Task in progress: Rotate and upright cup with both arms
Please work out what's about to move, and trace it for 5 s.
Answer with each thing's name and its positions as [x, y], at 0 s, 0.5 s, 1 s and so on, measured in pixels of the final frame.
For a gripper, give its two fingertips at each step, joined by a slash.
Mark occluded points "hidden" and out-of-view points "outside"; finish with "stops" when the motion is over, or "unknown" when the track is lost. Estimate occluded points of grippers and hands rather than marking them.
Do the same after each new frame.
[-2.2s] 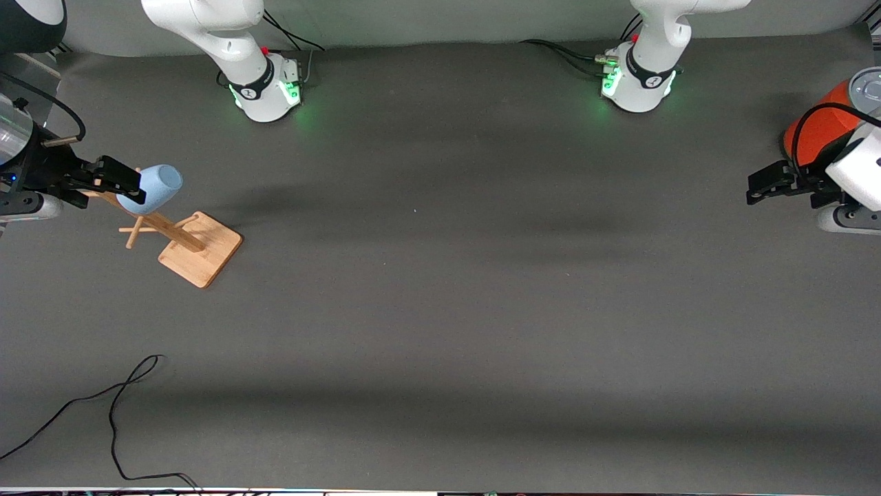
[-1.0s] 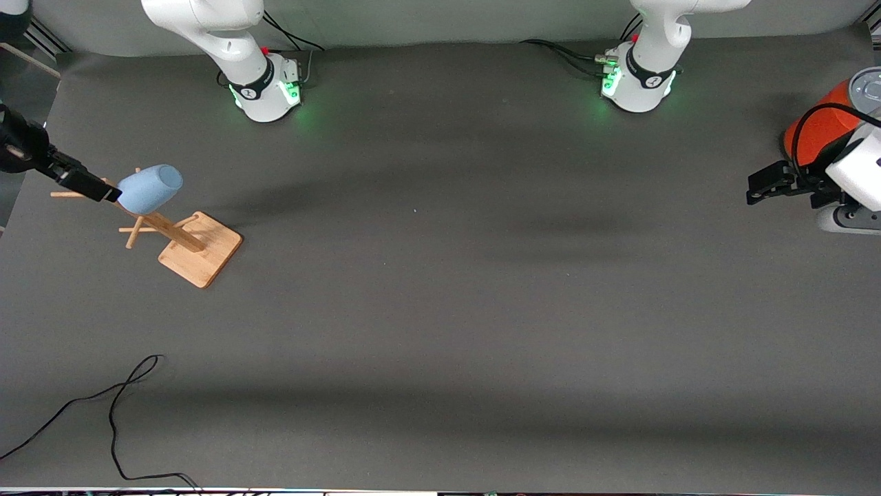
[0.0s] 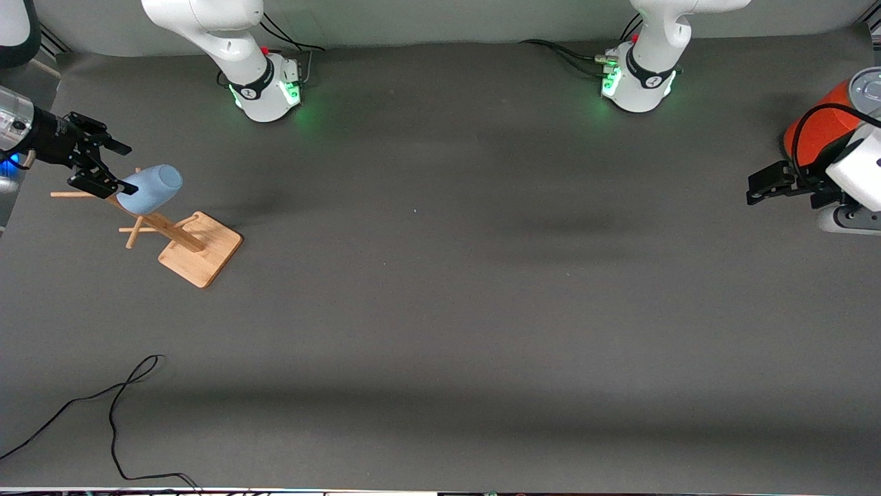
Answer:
light blue cup: [150, 189] [150, 189] [150, 189] [150, 189] [153, 185] [149, 179] [168, 175] [252, 188] [365, 210] [437, 213] [461, 215]
robot's right gripper: [130, 154]/[136, 191] [144, 162]/[148, 198] [153, 171]/[157, 206] [159, 176]/[163, 207] [161, 176]/[165, 205] [160, 166]/[164, 196] [172, 164]/[178, 196] [250, 180]/[256, 214] [367, 202]/[373, 235] [448, 201]/[455, 228] [457, 204]/[464, 229]

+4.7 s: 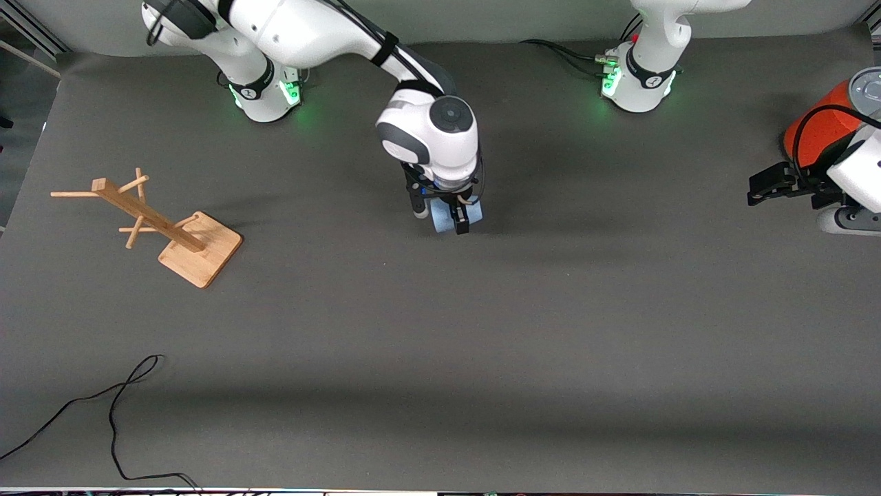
light blue cup: [456, 212] [463, 217] [471, 226] [473, 232] [475, 239] [474, 236] stops
robot's left gripper: [752, 200]/[812, 204] [752, 200]/[811, 204] [753, 201]/[813, 204] [754, 194]/[814, 197] [752, 186]/[811, 188] [706, 178]/[764, 178] [615, 184]/[671, 176] [502, 206]/[552, 192] [451, 231]/[491, 216] [445, 235]/[478, 222] [451, 236]/[481, 224]
robot's right gripper: [452, 203]/[459, 230] [458, 205]/[466, 231] [464, 205]/[473, 236] [451, 192]/[468, 224] [369, 204]/[396, 237] [249, 224]/[288, 249] [135, 236]/[175, 252] [112, 242]/[156, 251] [123, 251]/[174, 255] [116, 251]/[167, 255] [113, 249]/[162, 254]

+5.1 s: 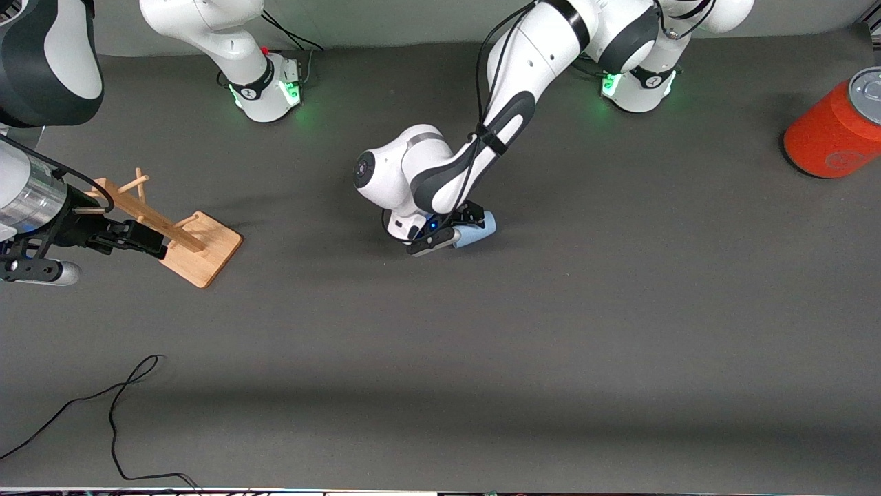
light blue cup: [472, 230] [472, 230] [472, 230] hidden [511, 245] [503, 241] [493, 235] [487, 233] stops
robot's left gripper: [452, 237]/[482, 225] [459, 234]/[486, 221] [474, 226]/[481, 222] [476, 230]/[479, 228] [519, 239]/[523, 237] [514, 229]/[518, 228] [498, 224]/[502, 224] [496, 234]/[500, 233] [486, 234]/[511, 232] [491, 224]/[531, 218] [595, 187]/[645, 179]

